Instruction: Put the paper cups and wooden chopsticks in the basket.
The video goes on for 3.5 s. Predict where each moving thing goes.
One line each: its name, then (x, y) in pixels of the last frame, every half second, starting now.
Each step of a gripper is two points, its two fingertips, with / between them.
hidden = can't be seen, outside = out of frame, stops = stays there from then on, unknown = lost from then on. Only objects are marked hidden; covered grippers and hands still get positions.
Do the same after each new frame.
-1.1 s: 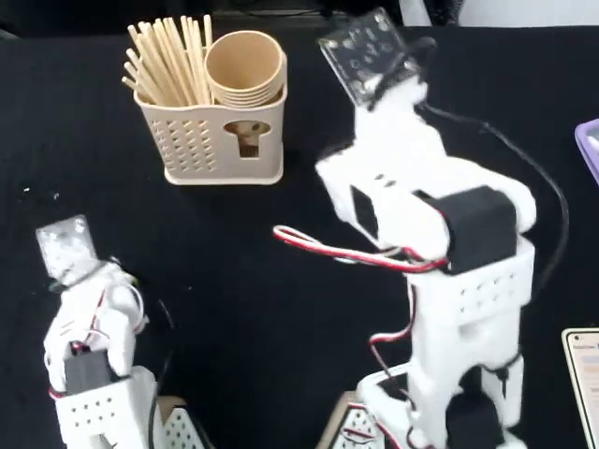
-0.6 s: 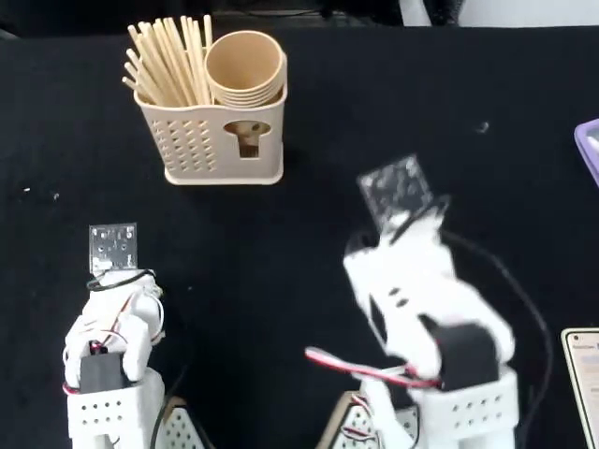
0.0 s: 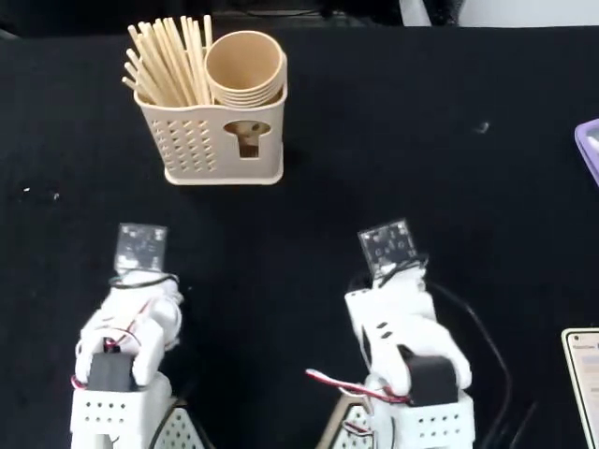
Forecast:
smartphone with lit screen: (593, 389) (593, 389) (593, 389) (593, 389) (593, 389) (597, 412) hidden hidden
left gripper: (169, 288)/(158, 287) (172, 294)/(161, 292) (155, 297)/(144, 296) stops
right gripper: (376, 284)/(364, 287) (386, 292)/(373, 294) stops

